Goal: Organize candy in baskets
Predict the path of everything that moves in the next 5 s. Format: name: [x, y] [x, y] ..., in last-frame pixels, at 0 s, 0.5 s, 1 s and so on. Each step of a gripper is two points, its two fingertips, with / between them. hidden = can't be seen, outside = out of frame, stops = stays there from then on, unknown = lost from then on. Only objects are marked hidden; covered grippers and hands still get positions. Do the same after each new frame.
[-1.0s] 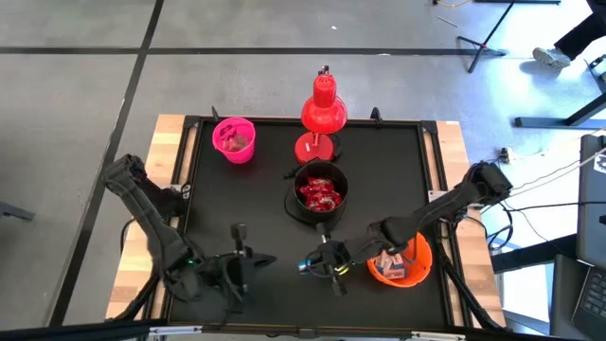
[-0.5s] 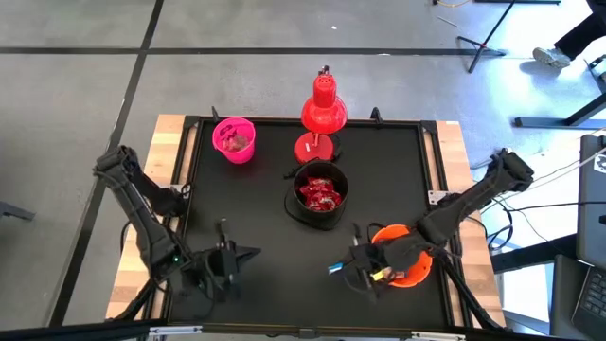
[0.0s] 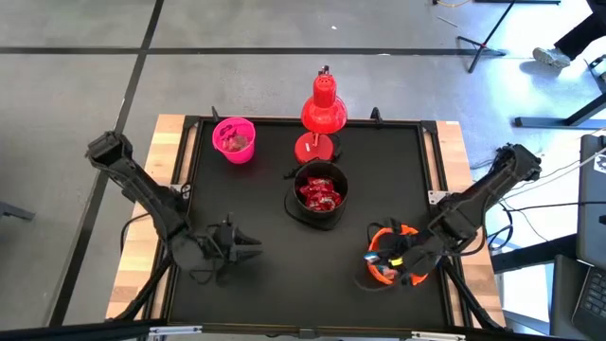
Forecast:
small blue candy box: [372, 256] [386, 241] stops
left gripper: [262, 242]/[262, 252] [271, 230]/[271, 248] [273, 225]/[272, 243] [257, 194]/[255, 205] [241, 163]/[239, 166] [220, 164]/[218, 168] [227, 177]/[225, 181] stops
right gripper: [372, 252]/[374, 260] [387, 236]/[388, 243] [393, 216]/[389, 238] [396, 203]/[393, 215] [399, 190]/[398, 193] [396, 189]/[396, 192] [396, 184]/[396, 187] [389, 183]/[389, 186] [384, 183]/[384, 186] stops

